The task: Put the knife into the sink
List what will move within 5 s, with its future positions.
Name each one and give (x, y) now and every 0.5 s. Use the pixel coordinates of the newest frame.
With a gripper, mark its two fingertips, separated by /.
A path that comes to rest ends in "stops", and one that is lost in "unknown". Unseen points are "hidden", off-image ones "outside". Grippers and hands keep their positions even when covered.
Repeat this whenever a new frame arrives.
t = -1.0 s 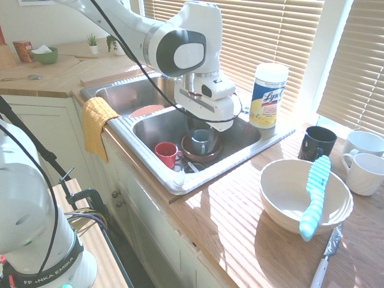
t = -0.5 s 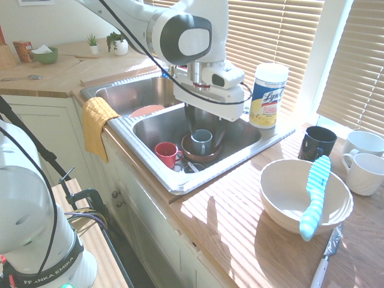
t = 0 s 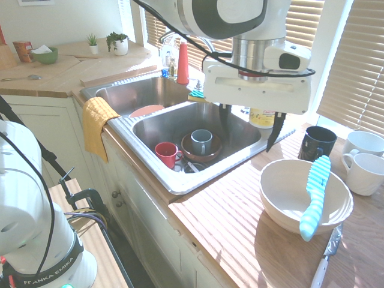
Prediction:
light blue plastic knife: (316, 197) (316, 197) (316, 197) (316, 197) (314, 196) (306, 190) (308, 191) (302, 137) (222, 103) (210, 131) (206, 152)
gripper: (267, 149)/(232, 141) (318, 179)/(276, 168) (334, 200)/(291, 185) (330, 208)/(289, 190) (326, 209)/(296, 196) (315, 203)/(301, 197) (314, 202)/(307, 198) (312, 146)/(304, 144) (227, 108)/(223, 106) (209, 138)/(206, 136) (204, 158)/(201, 156)

